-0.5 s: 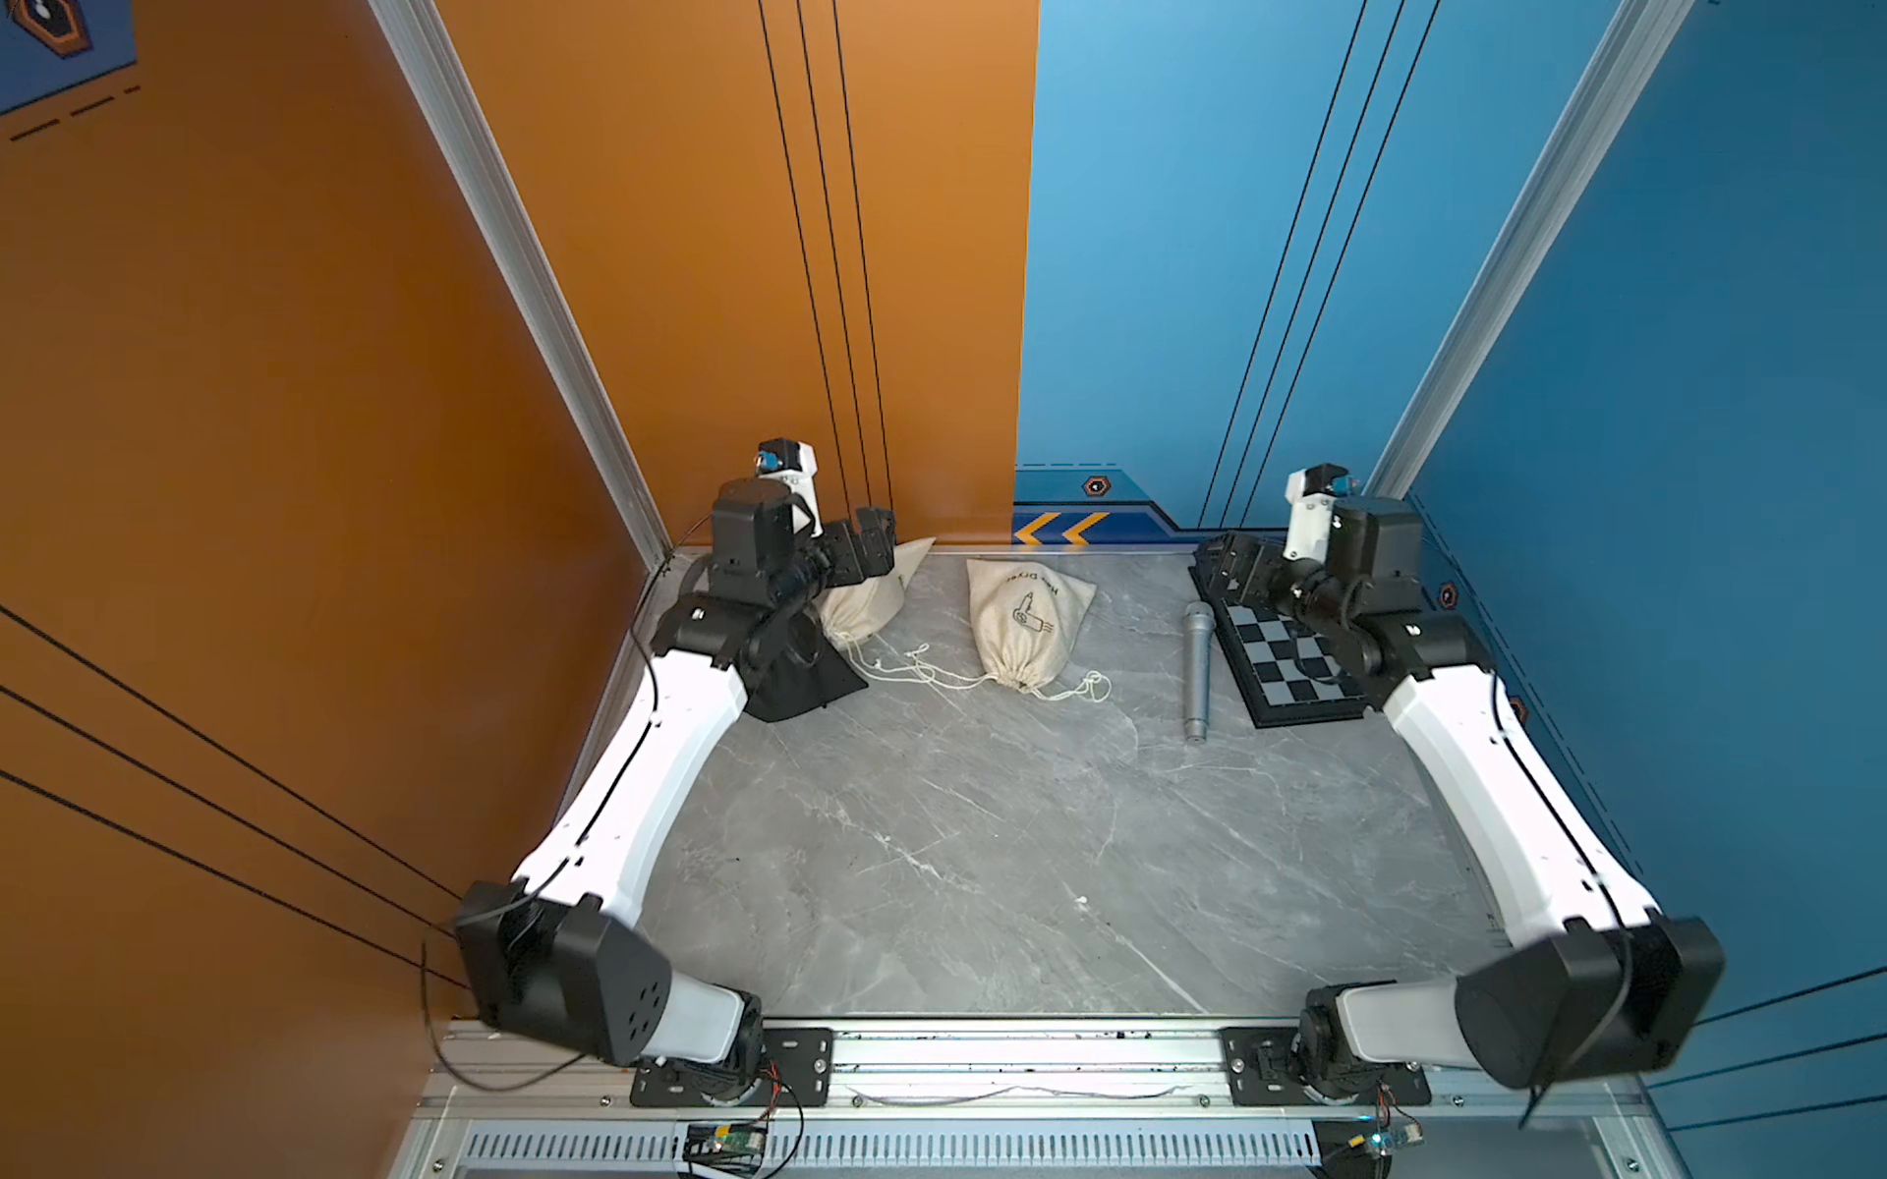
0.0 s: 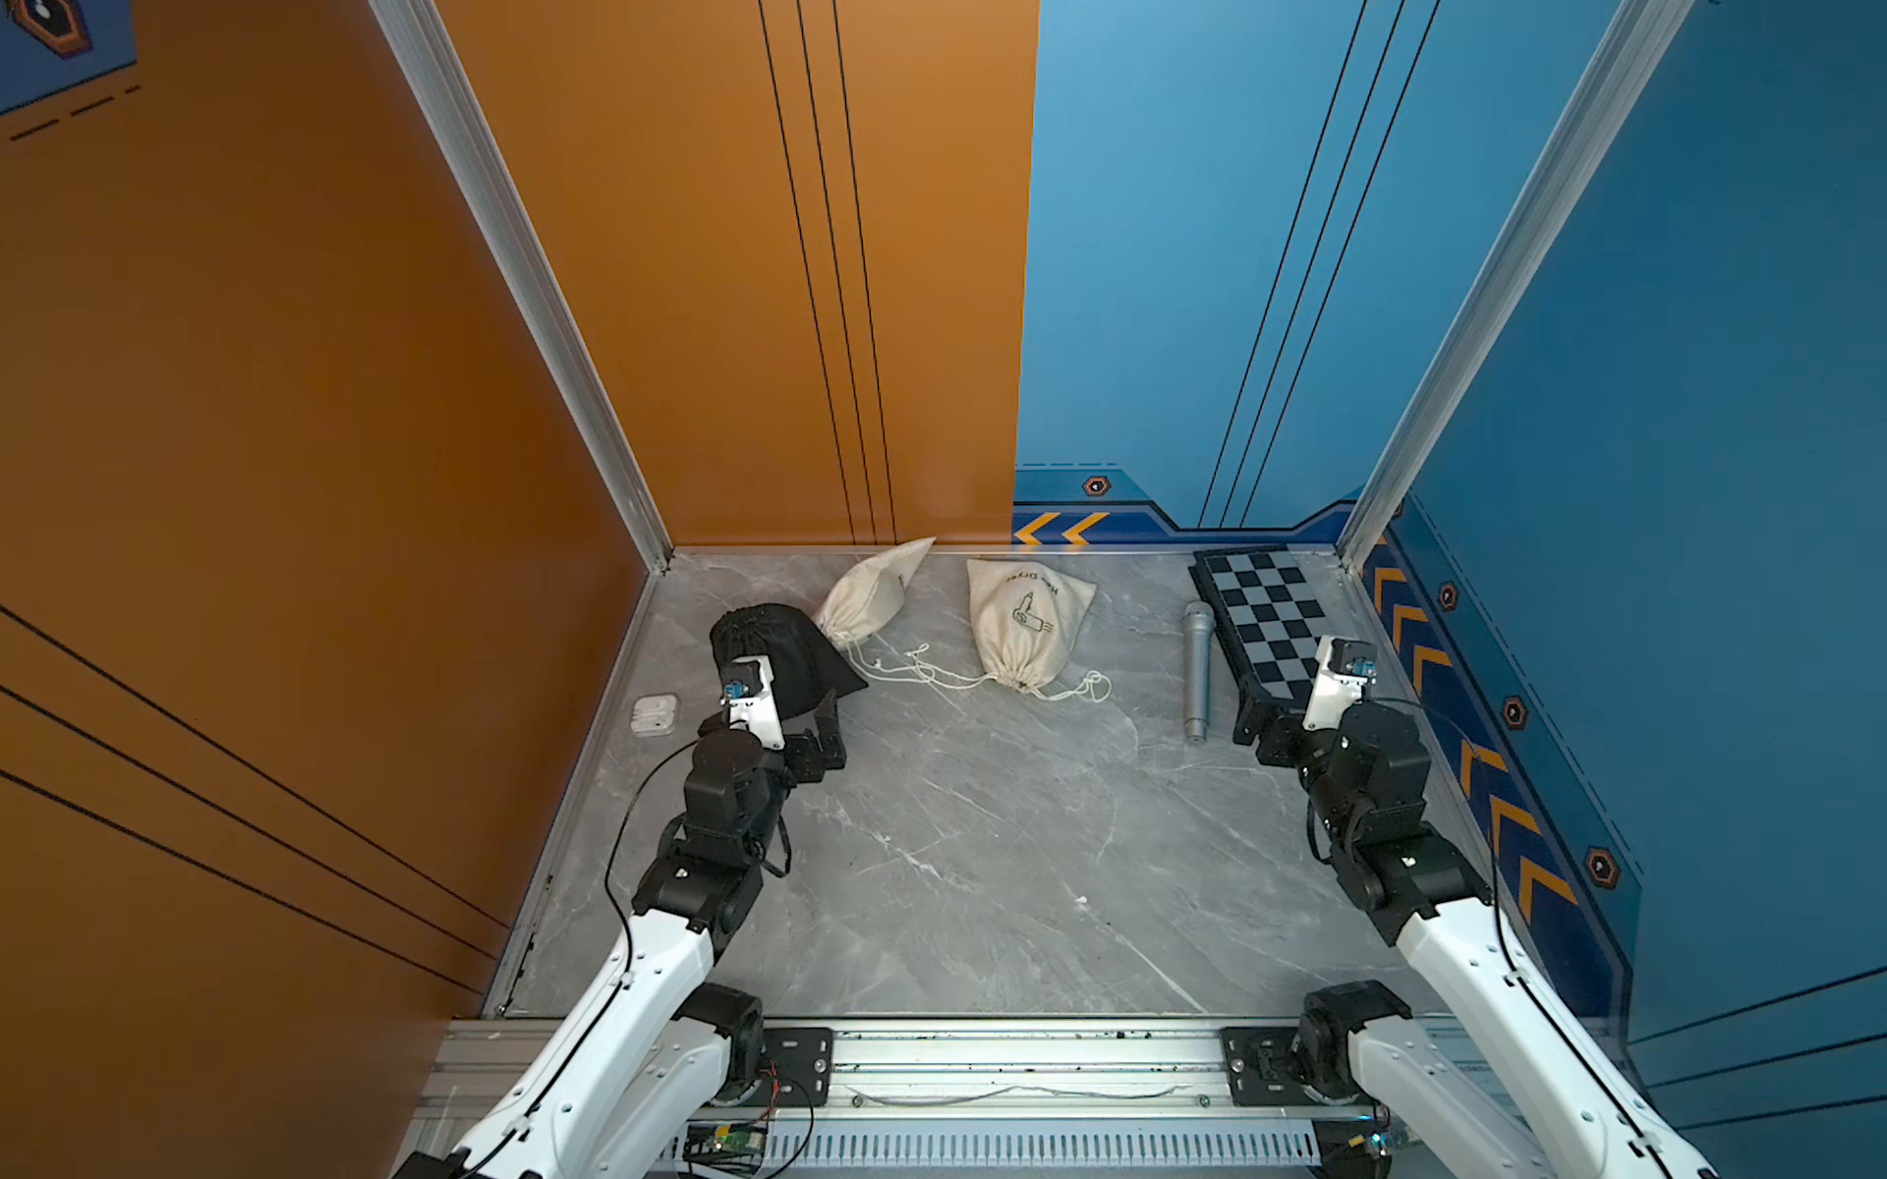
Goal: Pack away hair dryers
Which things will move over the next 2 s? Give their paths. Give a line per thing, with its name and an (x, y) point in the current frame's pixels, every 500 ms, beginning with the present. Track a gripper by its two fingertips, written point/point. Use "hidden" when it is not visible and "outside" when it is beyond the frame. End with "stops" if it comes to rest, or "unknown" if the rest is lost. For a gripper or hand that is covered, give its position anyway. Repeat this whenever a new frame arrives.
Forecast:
robot's left gripper: (756, 701)/(833, 696) (707, 738)/(783, 721) (716, 732)/(788, 722) (735, 727)/(805, 721) (734, 711)/(803, 704)
robot's right gripper: (1244, 680)/(1324, 688) (1236, 707)/(1316, 715) (1277, 709)/(1356, 726) (1238, 719)/(1312, 728) (1231, 691)/(1304, 699)

